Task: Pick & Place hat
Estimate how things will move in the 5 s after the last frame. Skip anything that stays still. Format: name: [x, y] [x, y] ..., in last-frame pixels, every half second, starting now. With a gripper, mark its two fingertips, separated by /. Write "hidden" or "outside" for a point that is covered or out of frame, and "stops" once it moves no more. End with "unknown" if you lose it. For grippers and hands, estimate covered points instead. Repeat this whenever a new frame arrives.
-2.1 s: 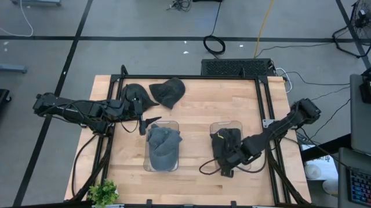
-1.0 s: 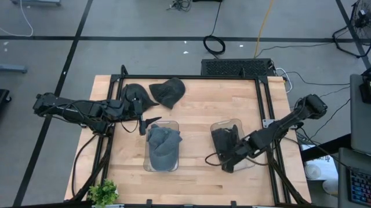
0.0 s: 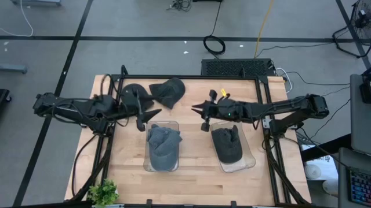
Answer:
black baseball cap: [137, 99] [137, 99] [137, 99] [137, 99] [137, 99] [137, 99] [136, 99] [134, 94] [147, 89] [171, 98] [184, 99]
robot's left gripper: [160, 97]/[162, 109] [155, 89]/[156, 102] [148, 77]/[157, 88] [131, 82]/[139, 85] [127, 97]/[135, 101] [125, 98]/[133, 103] [128, 102]/[132, 105] [124, 97]/[125, 97] [139, 83]/[139, 83] [169, 90]/[168, 90] [181, 98]/[181, 98]
robot's right gripper: [192, 109]/[192, 107] [197, 97]/[200, 90] [200, 96]/[203, 89] [202, 97]/[204, 90] [201, 98]/[203, 91] [201, 100]/[203, 94] [201, 101]/[203, 95] [201, 101]/[203, 95] [201, 100]/[203, 94] [200, 108]/[199, 103] [206, 96]/[205, 93]

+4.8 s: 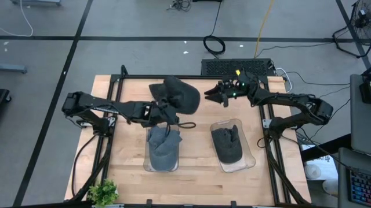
black baseball cap: [182, 95] [189, 106] [194, 110] [194, 107] [197, 104] [213, 113] [225, 136] [229, 145] [229, 145] [229, 144] [230, 142]
robot's left gripper: [179, 94]/[178, 94] [187, 104]/[186, 104] [192, 109]/[192, 109] [194, 109]/[193, 109] [190, 103]/[190, 108] [184, 101]/[184, 111] [185, 97]/[187, 106] [185, 96]/[187, 105] [185, 104]/[187, 113] stops
robot's right gripper: [204, 97]/[204, 94] [206, 102]/[204, 100] [205, 106]/[203, 103] [203, 115]/[202, 114] [205, 112]/[205, 112] [221, 125]/[221, 125] [235, 147]/[235, 147] [231, 154]/[231, 154] [230, 158]/[231, 156] [232, 151]/[234, 146] [239, 123]/[242, 119]

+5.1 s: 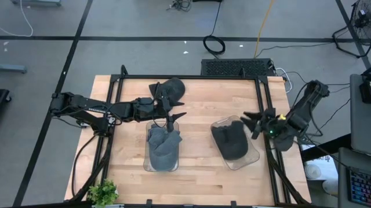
black baseball cap: [231, 141] [231, 143] [231, 143] [229, 142] [224, 142] [219, 144] [218, 145] [219, 144] [221, 146] [224, 149] [224, 149]
black baseball cap: [229, 142] [229, 142] [229, 142] [227, 141] [222, 141] [217, 143] [217, 144] [218, 142] [220, 145] [223, 147] [223, 148]
clear plastic bin: [235, 143] [235, 143] [235, 143] [233, 142] [227, 143] [222, 146] [222, 146] [223, 144] [225, 147] [227, 150] [227, 150]
robot's right gripper: [241, 117]/[244, 113] [240, 148]/[239, 141] [240, 145]/[240, 145] [249, 137]/[249, 137] [236, 136]/[236, 136] [225, 144]/[225, 144] [225, 148]/[225, 148] [225, 143]/[225, 143] [241, 152]/[241, 152] [246, 171]/[246, 171] [220, 145]/[220, 145]

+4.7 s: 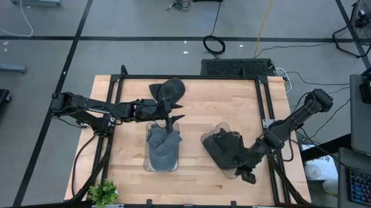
black baseball cap: [224, 149] [224, 149] [224, 140] [225, 136] [225, 135] [232, 132] [234, 132] [234, 132] [227, 132] [222, 133] [222, 134]
black baseball cap: [223, 147] [223, 148] [223, 138] [223, 134] [224, 134] [231, 131] [233, 131] [233, 131] [226, 131] [221, 132] [222, 132]
clear plastic bin: [227, 150] [227, 150] [227, 139] [227, 136] [227, 136] [234, 132] [235, 131] [235, 131] [228, 132] [223, 132] [223, 132]
robot's left gripper: [183, 106]/[185, 115] [183, 106]/[185, 114] [183, 106]/[185, 115] [182, 107]/[184, 115] [183, 106]/[185, 115] [182, 107]/[184, 115] [182, 107]/[184, 116] [182, 107]/[184, 116] [182, 108]/[184, 116] [179, 109]/[182, 117] [161, 95]/[166, 99]
robot's right gripper: [236, 175]/[236, 175] [223, 133]/[223, 133] [223, 116]/[223, 116] [225, 113]/[225, 113] [202, 132]/[202, 132] [207, 116]/[207, 116] [225, 111]/[225, 111] [255, 126]/[255, 126] [239, 133]/[239, 133] [238, 126]/[238, 126] [233, 118]/[233, 118]

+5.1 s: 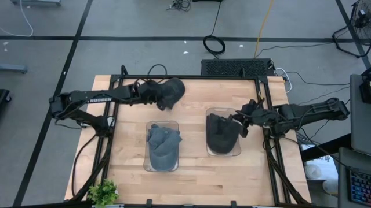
black baseball cap: [169, 92] [169, 92] [169, 92] [176, 92] [183, 92] [191, 92] [194, 92] [193, 94] stops
robot's left gripper: [159, 94]/[165, 99] [149, 97]/[155, 98] [148, 93]/[154, 93] [159, 91]/[164, 91] [165, 91]/[169, 91] [180, 91]/[181, 92] [182, 93]/[183, 96] [176, 92]/[179, 99] [176, 92]/[175, 99] [178, 90]/[177, 97] [187, 89]/[186, 96]

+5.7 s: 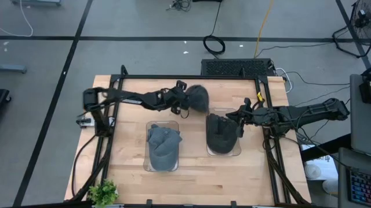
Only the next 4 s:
black baseball cap: [195, 99] [187, 106] [187, 106] [191, 106] [199, 94] [209, 74] [210, 73] [212, 75] [208, 77]
robot's left gripper: [188, 94]/[187, 94] [185, 96]/[185, 96] [185, 94]/[185, 94] [185, 95]/[185, 95] [179, 85]/[180, 87] [190, 90]/[194, 98] [204, 89]/[204, 95] [203, 84]/[203, 91] [204, 87]/[204, 94]
robot's right gripper: [226, 115]/[226, 115] [220, 111]/[220, 111] [205, 110]/[206, 105] [199, 112]/[197, 108] [206, 103]/[206, 103] [212, 88]/[212, 88] [212, 86]/[212, 86] [213, 89]/[213, 89] [208, 90]/[208, 90]

